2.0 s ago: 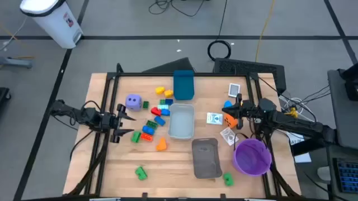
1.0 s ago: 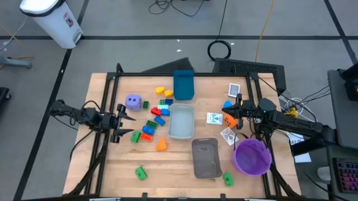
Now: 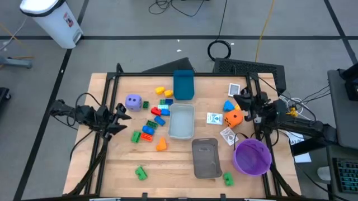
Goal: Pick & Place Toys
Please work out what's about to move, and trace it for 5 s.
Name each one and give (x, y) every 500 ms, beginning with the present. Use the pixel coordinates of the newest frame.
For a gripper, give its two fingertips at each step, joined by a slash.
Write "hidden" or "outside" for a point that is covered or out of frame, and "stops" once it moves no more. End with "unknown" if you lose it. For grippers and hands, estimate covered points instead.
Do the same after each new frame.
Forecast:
robot's left gripper: (132, 118)/(127, 127) (131, 101)/(132, 109) (134, 100)/(137, 108) (148, 96)/(152, 105) (155, 89)/(157, 92) (154, 80)/(157, 84) (155, 69)/(159, 78) (156, 76)/(159, 83) (157, 81)/(161, 88) (159, 82)/(162, 89) (161, 84)/(163, 91)
robot's right gripper: (231, 97)/(231, 96) (217, 95)/(217, 94) (209, 97)/(209, 97) (210, 97)/(210, 97) (198, 99)/(198, 97) (198, 104)/(199, 96) (203, 113)/(204, 104) stops

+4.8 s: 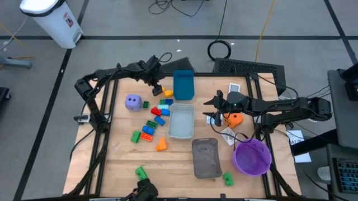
yellow toy block: (160, 90) (160, 90) (160, 90) (160, 89) (160, 89) (161, 87) (165, 79) (175, 80) (188, 86) (193, 89) (195, 90)
robot's left gripper: (159, 82)/(162, 90) (162, 87)/(164, 93) (159, 82)/(163, 89) (158, 86)/(161, 93) (158, 87)/(160, 93) (159, 87)/(160, 91) (163, 77)/(165, 81) (176, 79)/(176, 83) (189, 86)/(188, 90) (195, 90)/(194, 94) (195, 90)/(194, 94)
robot's right gripper: (202, 112)/(203, 104) (202, 112)/(203, 104) (202, 112)/(203, 104) (202, 112)/(203, 104) (202, 112)/(203, 104) (202, 112)/(203, 104) (200, 110)/(202, 101) (199, 104)/(201, 95) (200, 92)/(202, 85) (199, 96)/(201, 85) (193, 97)/(194, 88)

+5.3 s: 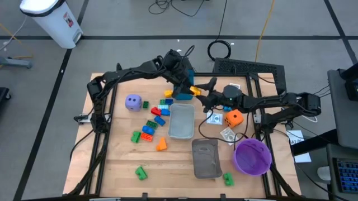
yellow toy block: (195, 90) (195, 90) (197, 89) (201, 93) (208, 104) (205, 128) (204, 143) (201, 147) (200, 147) stops
robot's left gripper: (195, 90)/(194, 94) (195, 91)/(193, 95) (197, 83)/(195, 90) (186, 65)/(186, 75) (170, 75)/(170, 86) (182, 113)/(180, 122) (184, 121)/(183, 132) stops
robot's right gripper: (193, 93)/(194, 86) (193, 92)/(194, 87) (194, 89)/(196, 84) (203, 89)/(205, 84) (207, 108)/(208, 102) (206, 134)/(205, 128) (206, 149)/(206, 144) (202, 149)/(201, 143) (203, 149)/(201, 144) (202, 152)/(201, 146) (201, 150)/(199, 142)

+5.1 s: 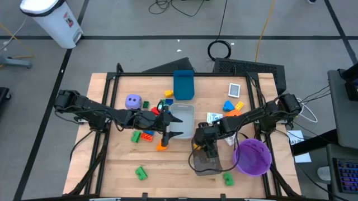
rounded blue toy block: (148, 130) (148, 130) hidden (148, 130) (148, 130) (148, 130) (148, 130) (149, 130) (150, 129) (154, 125) (166, 118)
robot's left gripper: (183, 122)/(184, 133) (185, 123)/(185, 134) (186, 118)/(188, 129) (174, 103)/(176, 112) (166, 108)/(167, 119) (158, 127)/(158, 138) (148, 124)/(147, 134) (151, 125)/(150, 134) (151, 124)/(151, 132) (157, 122)/(156, 127) (170, 116)/(169, 121)
robot's right gripper: (200, 149)/(199, 142) (197, 141)/(196, 133) (196, 131)/(196, 124) (195, 102)/(197, 96) (192, 119)/(191, 114) (195, 155)/(194, 151) (193, 151)/(193, 148) (193, 150)/(192, 147) (193, 151)/(193, 147) (190, 139)/(189, 136) (188, 134)/(188, 130)

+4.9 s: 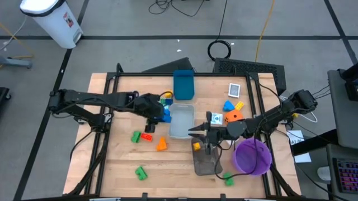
rounded blue toy block: (165, 118) (173, 116) (180, 114) (184, 115) (189, 116) (192, 117) (193, 116) (198, 113) (201, 123) (202, 138) hidden
robot's left gripper: (168, 115)/(167, 121) (175, 113)/(174, 119) (181, 109)/(181, 115) (185, 111)/(184, 117) (190, 114)/(188, 120) (193, 114)/(191, 121) (194, 112)/(191, 122) (181, 101)/(178, 114) (160, 100)/(157, 113) (163, 115)/(159, 126) (167, 118)/(163, 130)
robot's right gripper: (188, 134)/(188, 130) (185, 124)/(185, 117) (183, 120)/(184, 108) (183, 117)/(185, 106) (183, 120)/(183, 109) (183, 120)/(183, 111) (183, 119)/(183, 113) (187, 116)/(187, 110) (195, 125)/(195, 120) (205, 149)/(205, 144) (206, 149)/(206, 144)

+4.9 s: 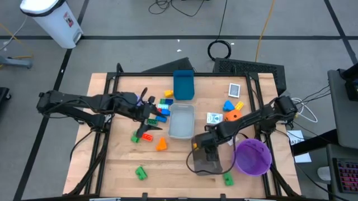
green toy block: (136, 136) (136, 136) (136, 136) (136, 136) hidden (136, 136) hidden hidden hidden hidden (153, 114)
robot's left gripper: (166, 118)/(163, 129) (167, 118)/(163, 130) (165, 117)/(161, 128) (156, 123)/(154, 133) (137, 125)/(143, 133) (129, 132)/(137, 137) (131, 134)/(138, 139) (132, 134)/(139, 138) (133, 133)/(138, 137) (134, 131)/(138, 135) (148, 118)/(152, 123)
robot's right gripper: (206, 150)/(206, 145) (206, 149)/(206, 143) (204, 147)/(203, 141) (187, 150)/(186, 142) (188, 144)/(187, 138) stops

